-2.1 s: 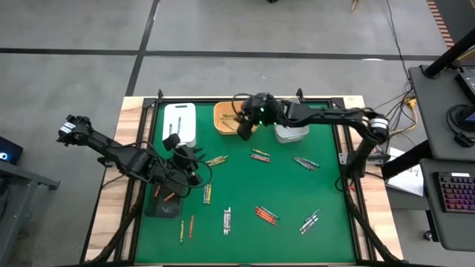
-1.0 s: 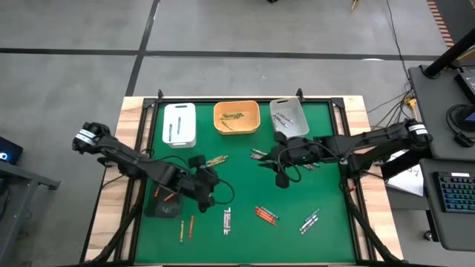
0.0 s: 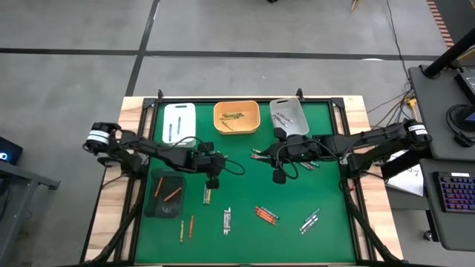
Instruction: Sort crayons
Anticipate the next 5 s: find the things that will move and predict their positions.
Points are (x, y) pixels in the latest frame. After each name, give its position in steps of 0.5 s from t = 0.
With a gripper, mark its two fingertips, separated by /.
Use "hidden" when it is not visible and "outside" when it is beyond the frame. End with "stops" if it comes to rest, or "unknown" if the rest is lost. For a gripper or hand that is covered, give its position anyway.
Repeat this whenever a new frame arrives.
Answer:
yellow crayon: hidden hidden hidden hidden (217, 163) (217, 163) (216, 164) (216, 165) (217, 166) (226, 159) (223, 157)
yellow crayon: hidden hidden hidden (215, 159) (215, 159) (215, 159) (214, 157) (211, 151) (210, 148) stops
robot's left gripper: (220, 164)/(221, 168) (218, 165)/(219, 168) (218, 163)/(219, 167) (216, 161)/(217, 164) (215, 164)/(216, 167) (217, 163)/(217, 166) (215, 163)/(216, 167) (215, 166)/(216, 169) (217, 169)/(217, 169) (228, 159)/(228, 159) (228, 158)/(228, 158)
robot's right gripper: (258, 159)/(258, 156) (252, 162)/(252, 160) (250, 163)/(250, 161) (250, 163)/(250, 161) (250, 163)/(251, 161) (250, 163)/(250, 161) (250, 163)/(250, 161) (250, 163)/(250, 161) (250, 163)/(250, 161) (245, 160)/(245, 157) (236, 156)/(236, 151)

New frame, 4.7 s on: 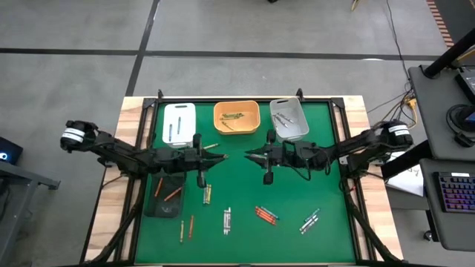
yellow crayon: (220, 157) (225, 157) (228, 154) (226, 152) (234, 132) (236, 124) stops
robot's left gripper: (224, 158)/(224, 158) (230, 158)/(230, 158) (232, 155)/(232, 155) (229, 149)/(231, 154) (217, 139)/(220, 145) (215, 139)/(218, 145) (215, 138)/(218, 145) (217, 143)/(219, 149) (221, 159)/(224, 164) (217, 182)/(219, 188) (198, 209)/(203, 215)
robot's right gripper: (244, 156)/(244, 153) (233, 157)/(234, 150) (229, 154)/(230, 149) (229, 146)/(229, 145) (236, 119)/(236, 119) (239, 117)/(240, 117) (238, 118)/(240, 115) (238, 121)/(241, 116) (250, 147)/(251, 142) (255, 161)/(255, 156) (256, 165)/(256, 161)

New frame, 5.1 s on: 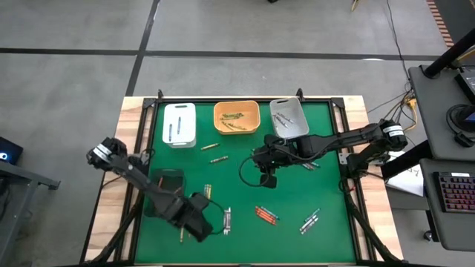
robot's left gripper: (193, 216)/(198, 221) (189, 224)/(195, 228) (190, 224)/(195, 227) (194, 226)/(195, 226) (192, 219)/(192, 219) (179, 195)/(179, 195) (171, 187)/(171, 187) (166, 183)/(168, 184) (179, 182)/(182, 185) (203, 166)/(204, 167) (218, 154)/(218, 154)
robot's right gripper: (256, 166)/(256, 162) (256, 168)/(256, 164) (256, 172)/(256, 168) (256, 172)/(256, 168) (256, 172)/(257, 168) (256, 172)/(257, 168) (254, 172)/(254, 168) (253, 172)/(254, 168) (251, 170)/(252, 167) (252, 166)/(253, 162) (278, 166)/(280, 163)

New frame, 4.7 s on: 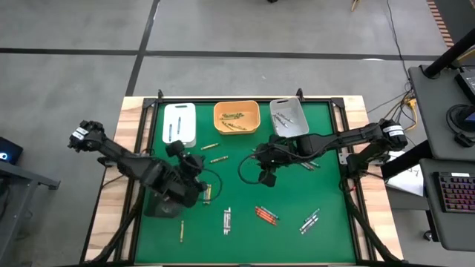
robot's left gripper: (204, 155)/(204, 155) (229, 164)/(229, 164) (229, 159)/(229, 159) (221, 151)/(221, 151) (218, 154)/(218, 154) (218, 154)/(218, 154) (218, 154)/(218, 154) (218, 154)/(218, 154) (218, 154)/(218, 154) (219, 153)/(219, 153) (226, 157)/(226, 157)
robot's right gripper: (259, 165)/(260, 162) (292, 166)/(294, 163) (308, 165)/(310, 162) (316, 159)/(317, 157) (315, 159)/(317, 157) (314, 160)/(316, 157) (316, 164)/(319, 161) (313, 165)/(316, 162) (314, 166)/(317, 163) (314, 165)/(315, 164) (313, 156)/(313, 156)

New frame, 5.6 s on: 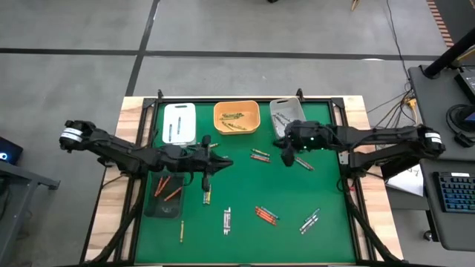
robot's left gripper: (233, 162)/(233, 162) (226, 157)/(226, 158) (225, 144)/(227, 153) (230, 144)/(232, 154) (240, 144)/(242, 151) (240, 145)/(240, 145) (209, 118)/(209, 118) (180, 112)/(180, 112) (177, 116)/(179, 117) (181, 114)/(184, 115) (203, 127)/(205, 130)
robot's right gripper: (271, 144)/(271, 144) (244, 148)/(244, 148) (235, 152)/(235, 152) (235, 152)/(235, 152) (236, 155)/(236, 155) (236, 154)/(236, 152) (246, 140)/(248, 133) (246, 141)/(248, 136) (246, 141)/(248, 136) (248, 143)/(250, 138) (251, 154)/(253, 150)

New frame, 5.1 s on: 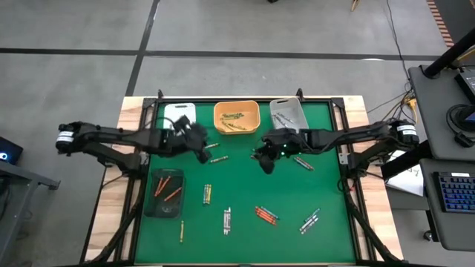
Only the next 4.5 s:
robot's left gripper: (207, 134)/(209, 137) (222, 162)/(222, 166) (222, 156)/(222, 159) (220, 159)/(220, 162) (220, 159)/(220, 159) (233, 142)/(233, 142) (234, 116)/(234, 116) (234, 116)/(234, 117) (237, 115)/(238, 117) (244, 132)/(245, 135)
robot's right gripper: (254, 156)/(256, 152) (273, 164)/(275, 160) (275, 165)/(277, 161) (277, 166)/(278, 162) (277, 166)/(278, 162) (277, 166)/(278, 162) (277, 166)/(278, 162) (277, 166)/(278, 162) (279, 167)/(281, 164) (295, 185)/(296, 181)

